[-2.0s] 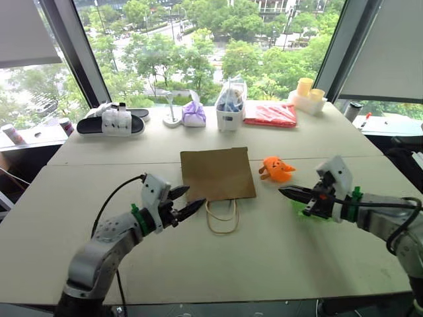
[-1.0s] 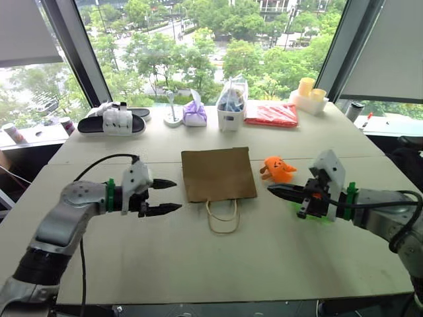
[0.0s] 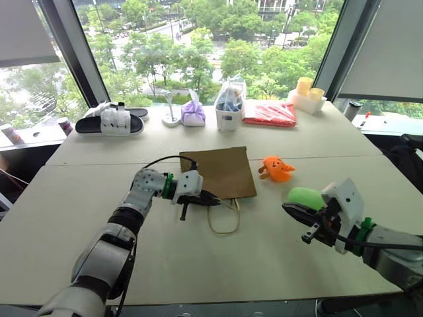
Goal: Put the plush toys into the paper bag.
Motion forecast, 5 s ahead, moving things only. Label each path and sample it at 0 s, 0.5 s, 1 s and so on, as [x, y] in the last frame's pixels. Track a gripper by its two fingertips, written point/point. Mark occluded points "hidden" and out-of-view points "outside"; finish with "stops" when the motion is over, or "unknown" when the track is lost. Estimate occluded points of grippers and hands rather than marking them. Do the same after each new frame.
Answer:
brown paper bag: [218, 176] [222, 175] [221, 175] [217, 165] [219, 173] [225, 175] [224, 174] [222, 172] [221, 172] [217, 173] [215, 174]
green plush toy: [307, 201] [307, 201] [307, 201] [307, 201] [307, 201] [307, 201] [312, 195] [280, 170] [228, 172] [217, 172] [221, 178]
left gripper: [219, 198]/[221, 203] [233, 172]/[234, 174] [233, 153]/[234, 155] [214, 100]/[215, 102] [229, 137]/[230, 139] [235, 139]/[236, 141] [232, 139]/[234, 141] [233, 131]/[234, 133] [239, 131]/[241, 133] [244, 133]/[245, 135] [226, 139]/[227, 141]
right gripper: [282, 206]/[284, 204] [244, 195]/[246, 193] [223, 184]/[225, 182] [221, 186]/[224, 184] [243, 185]/[246, 183] [280, 201]/[305, 188] [300, 199]/[315, 190] [272, 178]/[281, 170] [223, 180]/[232, 170] [211, 173]/[220, 165] [242, 171]/[265, 153]

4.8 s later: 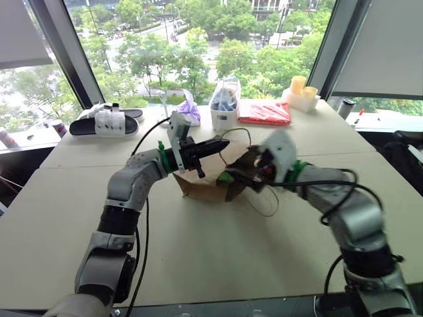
brown paper bag: [215, 172] [213, 176] [212, 176] [210, 176] [208, 179] [202, 182] [204, 183] [206, 184] [207, 184] [222, 176] [241, 173]
green plush toy: [223, 177] [219, 180] [217, 180] [215, 179] [216, 182] [212, 184] [214, 187] [215, 188] [215, 188] hidden hidden
orange plush toy: [274, 168] [268, 167] [267, 166] [266, 165] [240, 168] [220, 173] [221, 178] [221, 178] [221, 178] [231, 164] [242, 161]
left gripper: [229, 140]/[230, 142] [222, 137]/[223, 139] [225, 135]/[226, 137] [227, 134]/[228, 136] [232, 135]/[233, 137] [233, 141]/[233, 143] [225, 138]/[226, 140] [224, 136]/[225, 138] [225, 135]/[226, 137] [221, 122]/[222, 124] [222, 130]/[223, 132]
right gripper: [226, 170]/[252, 149] [266, 172]/[284, 160] [265, 173]/[279, 162] [264, 173]/[274, 165] [235, 176]/[243, 168] [215, 178]/[223, 170] [236, 181]/[254, 165] [244, 211]/[265, 191] [243, 216]/[256, 205] [272, 176]/[275, 174] [267, 162]/[270, 159]

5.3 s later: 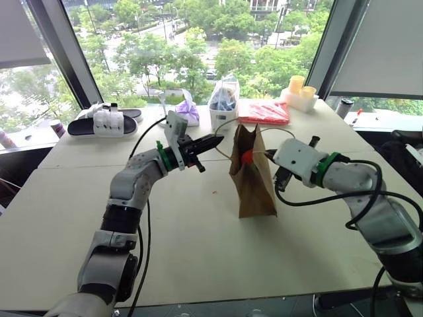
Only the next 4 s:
brown paper bag: [252, 172] [238, 178] [237, 176] [237, 176] [237, 176] [238, 176] [236, 175] [245, 173] [251, 171]
green plush toy: [252, 174] [241, 177] hidden hidden hidden hidden hidden hidden hidden
orange plush toy: [249, 159] [241, 162] [241, 164] [241, 164] [240, 164] hidden [235, 162] hidden hidden
left gripper: [223, 135]/[224, 137] [226, 133]/[227, 135] [209, 143]/[221, 157] [210, 166]/[223, 184] [217, 183]/[230, 205] [225, 178]/[241, 199] [225, 176]/[244, 192] [228, 176]/[237, 183] [226, 166]/[229, 168]
right gripper: [264, 153]/[266, 151] [267, 156]/[269, 153] [258, 169]/[274, 133] [274, 173]/[284, 155] [275, 182]/[278, 178] [244, 178]/[246, 176] [240, 180]/[242, 178] [243, 183]/[246, 181] [282, 187]/[284, 185]

